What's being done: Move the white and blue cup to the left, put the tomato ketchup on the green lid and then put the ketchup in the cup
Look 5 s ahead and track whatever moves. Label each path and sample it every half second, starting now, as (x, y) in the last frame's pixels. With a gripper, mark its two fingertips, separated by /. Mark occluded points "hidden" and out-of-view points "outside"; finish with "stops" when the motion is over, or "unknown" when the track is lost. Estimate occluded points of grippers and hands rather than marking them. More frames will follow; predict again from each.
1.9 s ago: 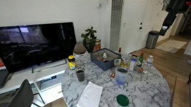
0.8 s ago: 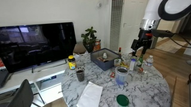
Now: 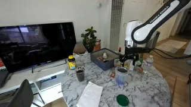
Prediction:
white and blue cup: (121, 75) (121, 75) (121, 75) (119, 76) (114, 78) (109, 83) (109, 85) stops
gripper: (133, 65)/(123, 66) (132, 68)/(123, 70) (130, 71)/(125, 72) (126, 72)/(125, 72) (120, 74)/(119, 74) (116, 78)/(115, 78) (115, 79)/(113, 80) (117, 75)/(109, 78) (119, 62)/(110, 62) (123, 67)/(113, 67) (123, 70)/(114, 70)

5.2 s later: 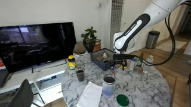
red ketchup packet: (113, 75) (113, 75) (113, 75) (113, 75) (114, 75) (120, 78) (124, 84) (128, 91) (131, 97) (129, 103) (126, 103)
gripper: (123, 70)/(114, 71) (120, 72)/(112, 72) (117, 73)/(111, 72) (114, 73)/(112, 73) (113, 72)/(113, 72) (118, 75)/(118, 75) (126, 85)/(126, 85) (128, 92)/(128, 92) (128, 94)/(128, 94) (126, 101)/(126, 101) (123, 100)/(123, 100)

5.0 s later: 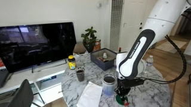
red ketchup packet: (126, 103) (125, 101) (126, 95) (126, 91) (127, 87) (126, 85) (126, 85) (125, 86) stops
round green lid: (122, 100) (122, 97) (122, 93) (123, 89) (124, 86) stops
gripper: (123, 100)/(123, 100) (123, 98)/(123, 98) (123, 93)/(123, 93) (125, 88)/(125, 88) (125, 86)/(125, 86) (125, 83)/(125, 83) (126, 83)/(125, 83) (128, 82)/(122, 82) (132, 81)/(123, 80) (132, 82)/(122, 80) (128, 83)/(121, 80)

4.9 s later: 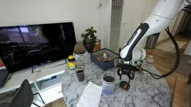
red ketchup packet: (125, 86) (126, 86) (126, 86) (126, 86) (130, 83) (130, 81) (130, 78) (130, 76) (127, 72) (123, 68) (116, 68)
round green lid: (124, 85) (124, 85) (124, 85) (125, 85) (127, 84) (127, 82) (127, 80) (127, 77) (124, 74) (120, 70) (113, 70)
gripper: (129, 83)/(121, 80) (127, 83)/(123, 82) (127, 83)/(121, 80) (126, 83)/(122, 81) (123, 82)/(123, 82) (123, 82)/(123, 82) (122, 80)/(122, 80) (122, 74)/(122, 74) (122, 72)/(122, 72) (115, 68)/(115, 68) (108, 68)/(107, 68)

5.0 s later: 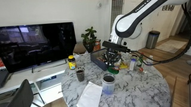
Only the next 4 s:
red ketchup packet: (116, 68) (109, 72) (105, 73) hidden hidden hidden hidden hidden hidden
round green lid: (113, 70) (106, 73) (102, 73) (101, 71) (109, 66) (119, 67) (121, 74) (121, 77) (121, 79)
gripper: (108, 68)/(107, 68) (101, 70)/(101, 70) (97, 70)/(97, 70) (97, 69)/(97, 69) (104, 62)/(104, 62) (114, 65)/(114, 65) (117, 73)/(116, 73) (118, 77)/(117, 76) (119, 70)/(112, 68)

